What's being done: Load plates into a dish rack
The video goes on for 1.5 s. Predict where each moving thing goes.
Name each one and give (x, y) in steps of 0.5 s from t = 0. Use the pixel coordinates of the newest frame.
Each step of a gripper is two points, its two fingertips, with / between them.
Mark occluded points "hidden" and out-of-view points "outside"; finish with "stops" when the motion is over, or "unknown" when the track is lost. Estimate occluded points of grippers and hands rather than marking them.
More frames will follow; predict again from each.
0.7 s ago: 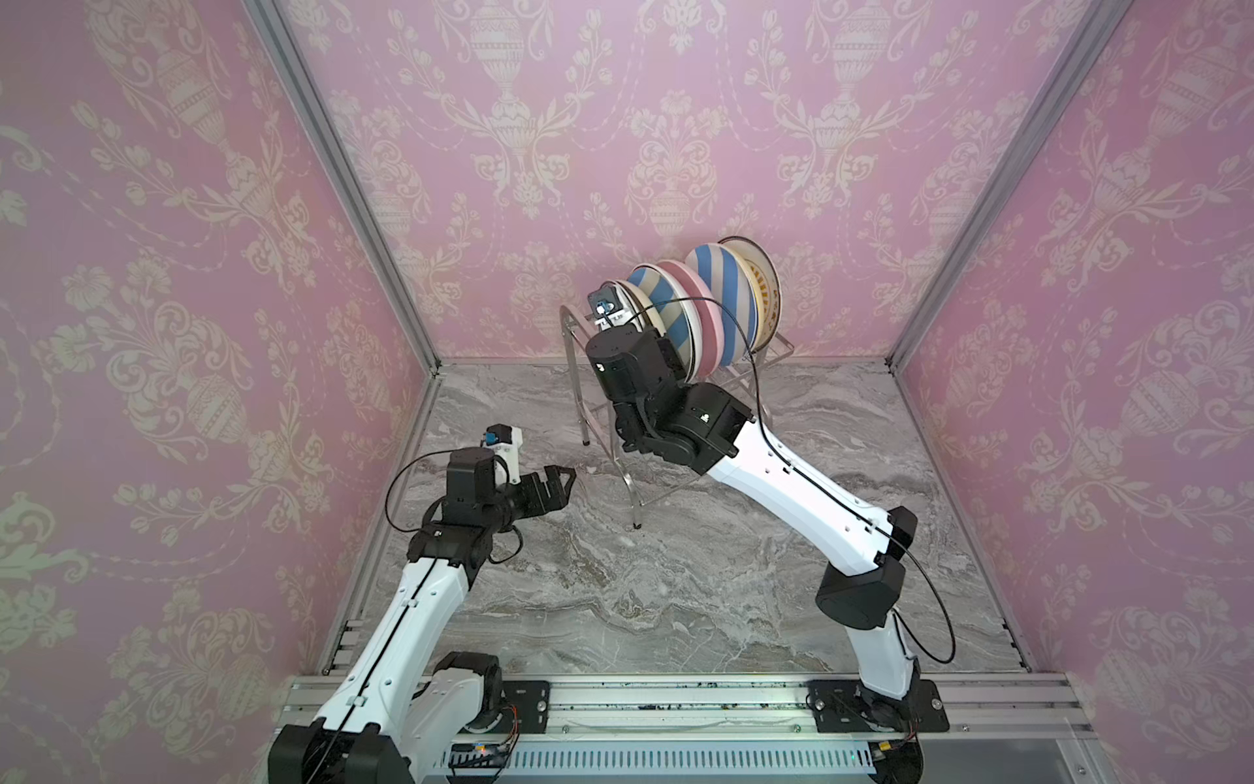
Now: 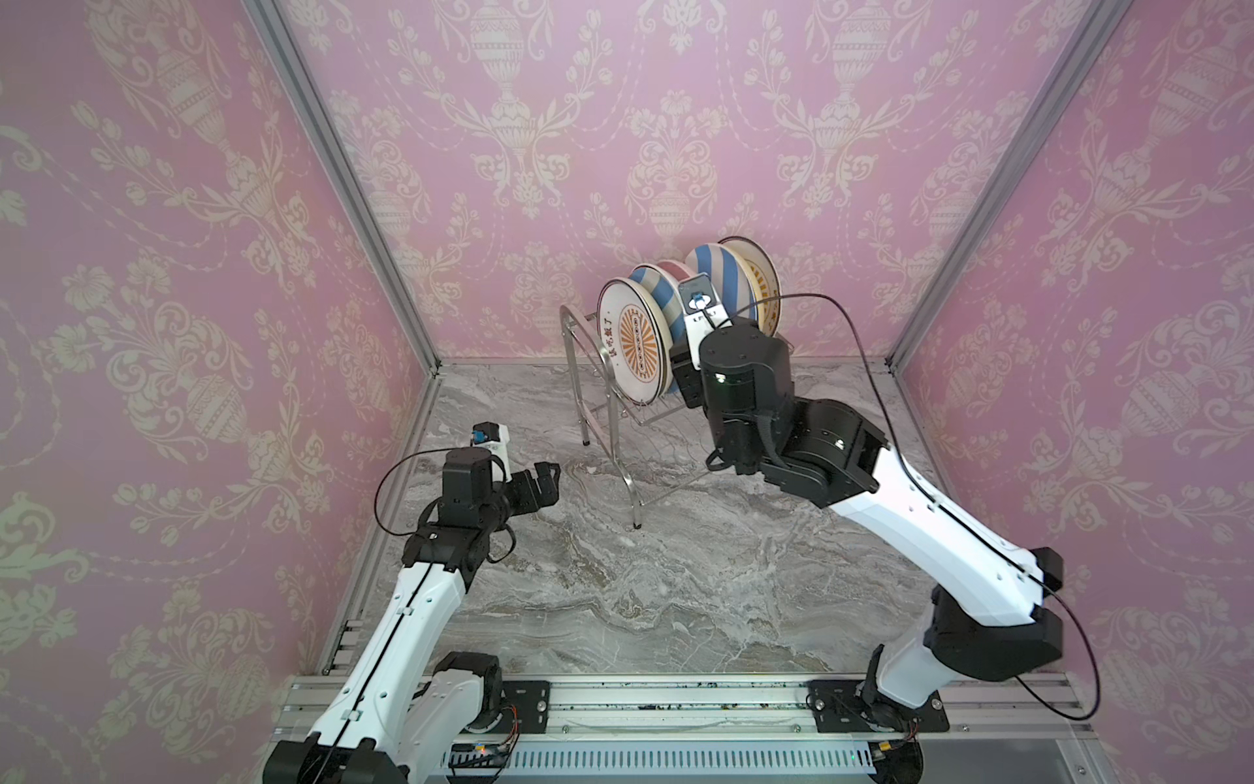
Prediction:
robot's left gripper: (511, 478)/(558, 468) (451, 495)/(503, 479) (461, 487)/(509, 475) (475, 476)/(522, 469)
robot's right gripper: (691, 332)/(733, 317) (856, 464)/(907, 471) (814, 479)/(864, 484) (801, 467)/(849, 470)

